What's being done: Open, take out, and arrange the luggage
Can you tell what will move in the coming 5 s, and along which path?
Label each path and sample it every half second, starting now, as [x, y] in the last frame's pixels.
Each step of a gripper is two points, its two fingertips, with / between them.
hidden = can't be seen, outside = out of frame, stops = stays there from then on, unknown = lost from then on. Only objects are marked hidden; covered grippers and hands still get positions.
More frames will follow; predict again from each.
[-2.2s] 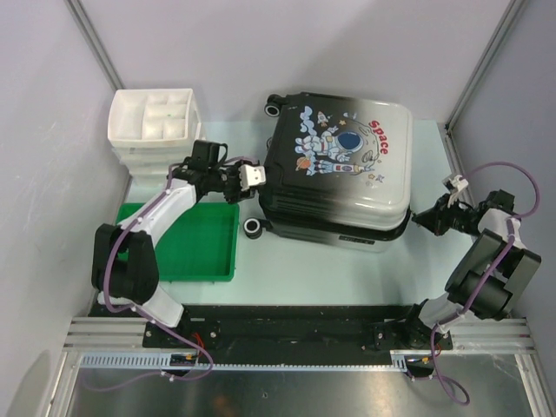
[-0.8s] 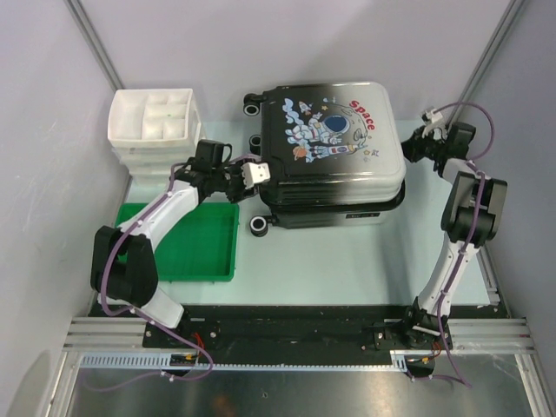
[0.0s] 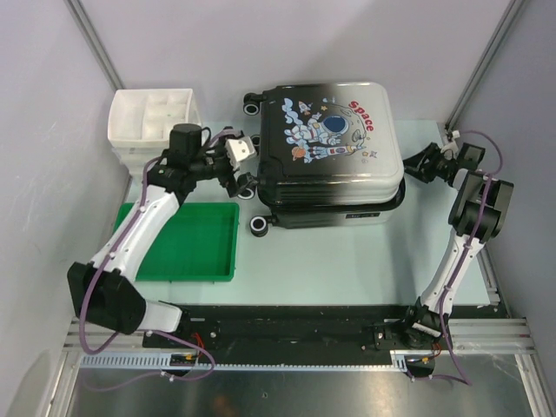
robot's left gripper: [244, 152]/[257, 181] [245, 167]/[263, 186] [260, 201]/[277, 216] [265, 196]/[281, 212] [266, 192]/[282, 208] [262, 195]/[281, 208] [255, 173]/[277, 180] [245, 171]/[265, 182] [259, 212]/[276, 219] [256, 177]/[273, 182] [255, 170]/[272, 180]
robot's right gripper: [400, 163]/[405, 170] [387, 170]/[387, 172] [392, 200]/[392, 200] [410, 162]/[413, 169] [391, 165]/[393, 171] [390, 169]/[390, 169] [389, 212]/[395, 218] [436, 176]/[448, 182] [426, 133]/[438, 137] [406, 149]/[413, 150] [432, 164]/[445, 164]

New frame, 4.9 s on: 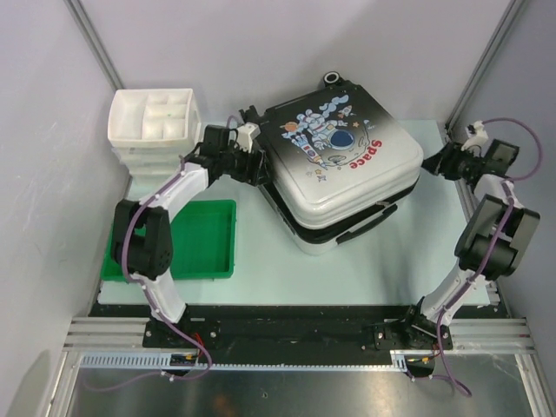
robot's left gripper: [252, 172]/[270, 179] [256, 167]/[272, 182] [259, 176]/[274, 191] [259, 177]/[274, 192] [258, 182]/[273, 197] [257, 181]/[273, 196] [256, 183]/[272, 197] [257, 184]/[273, 198] [257, 184]/[273, 198] [256, 186]/[273, 200] [259, 187]/[274, 202]
robot's right gripper: [420, 163]/[430, 165] [391, 184]/[403, 178] [365, 211]/[380, 202] [378, 209]/[384, 207] [379, 205]/[394, 201] [369, 210]/[382, 208] [428, 199]/[441, 205] [365, 205]/[392, 205] [376, 201]/[403, 207] [436, 189]/[461, 201] [392, 211]/[405, 205]

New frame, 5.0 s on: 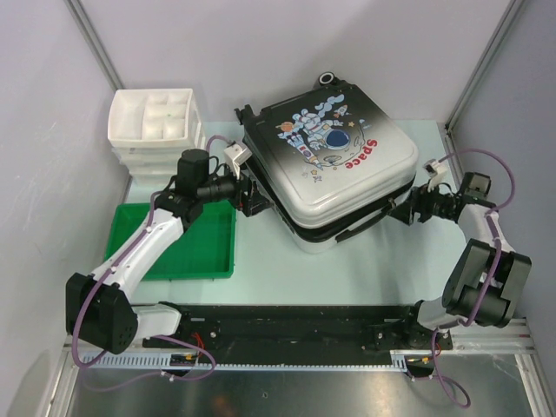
black and silver space suitcase: [328, 164] [328, 164] [328, 164] [328, 164] [328, 164] [328, 164] [328, 164] [326, 164] [317, 162] [315, 162] [311, 162]
robot's left gripper: [259, 188]/[274, 203] [261, 188]/[275, 204] [283, 186]/[294, 212] [384, 222]/[386, 252] [385, 220]/[389, 248] [378, 215]/[384, 240] [371, 219]/[379, 234] [366, 228]/[366, 228] [340, 239]/[340, 239] stops
robot's right gripper: [388, 212]/[401, 205] [386, 206]/[391, 204] [403, 202]/[403, 202] [407, 193]/[407, 193] [406, 193]/[406, 193] [406, 192]/[406, 192] [406, 192]/[406, 192] [407, 192]/[407, 192] [406, 194]/[406, 194] [389, 181]/[389, 181] [382, 174]/[383, 174]

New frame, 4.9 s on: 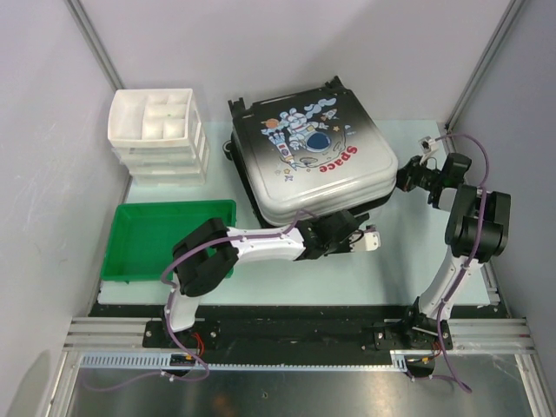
black and silver space suitcase: [311, 162] [312, 163] [313, 164] [313, 164] [313, 164] [318, 164] [351, 163] [370, 160] [374, 159] [374, 159] [378, 163]
robot's left gripper: [336, 240]/[336, 240] [341, 234]/[341, 241] [386, 208]/[392, 243] [270, 145]/[295, 163] [250, 148]/[275, 162] [250, 151]/[275, 164] [240, 149]/[264, 157] [251, 157]/[272, 166] [269, 134]/[280, 161] [293, 153]/[295, 172] [299, 174]/[304, 190]
robot's right gripper: [383, 175]/[383, 175] [429, 152]/[445, 153] [429, 175]/[444, 180] [363, 212]/[373, 219] [340, 225]/[347, 231] [351, 227]/[352, 229] [413, 209]/[413, 210] [447, 166]/[462, 175] [421, 164]/[442, 160] [378, 214]/[391, 199] [373, 250]/[383, 234]

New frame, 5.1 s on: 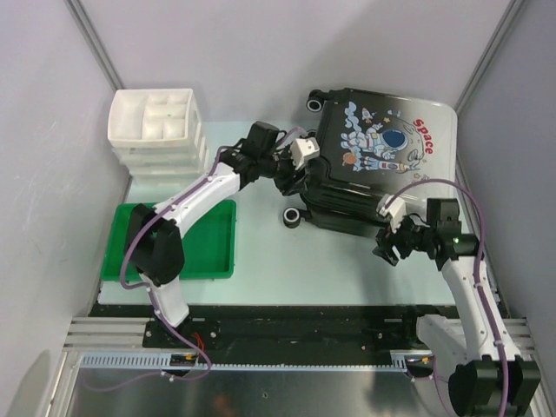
black and silver space suitcase: [380, 164] [389, 163] [391, 161] [390, 149] [392, 131] [392, 126] [398, 123] [415, 124] [425, 125] stops
pink garment: hidden hidden hidden [361, 146] [361, 146] [361, 146] [367, 149] [384, 159] [396, 165] stops
robot's left gripper: [302, 176]/[308, 190] [315, 160]/[323, 173] [309, 131]/[325, 151] [264, 134]/[283, 156] [291, 176]/[307, 196] [303, 154]/[326, 163] [324, 194]/[331, 198] [340, 202]/[346, 205] [349, 208]/[369, 223] [276, 150]/[297, 171] [200, 215]/[213, 238]
robot's right gripper: [373, 251]/[385, 233] [373, 242]/[388, 223] [375, 198]/[398, 180] [391, 126]/[422, 111] [413, 80]/[448, 71] [433, 61]/[470, 55] [447, 55]/[483, 48] [480, 60]/[516, 54] [460, 82]/[495, 73] [441, 88]/[477, 73] [408, 147]/[434, 127]

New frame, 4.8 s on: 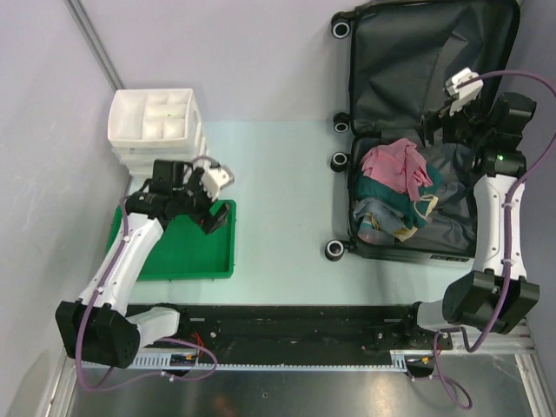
green plastic tray: [170, 241] [188, 241] [221, 239] [235, 238] stops
pink garment: [397, 166] [397, 166] [397, 166] [398, 167] [401, 169] [410, 173] [413, 177] [409, 177] [418, 176] [421, 166] [412, 170]
robot's left gripper: [209, 198]/[226, 221] [215, 228]/[221, 249] [282, 212]/[286, 232] [289, 194]/[297, 218] [273, 191]/[285, 212] [273, 191]/[285, 212] [274, 191]/[285, 212] [274, 191]/[285, 212] [273, 189]/[284, 211] [273, 187]/[286, 208] [292, 165]/[305, 191]
robot's right gripper: [414, 123]/[444, 103] [417, 177]/[442, 162] [403, 184]/[423, 173] [374, 174]/[396, 162] [365, 177]/[388, 164] [395, 170]/[415, 166] [382, 168]/[406, 163] [379, 150]/[407, 142] [396, 156]/[408, 154] [416, 139]/[416, 139] [394, 143]/[394, 143]

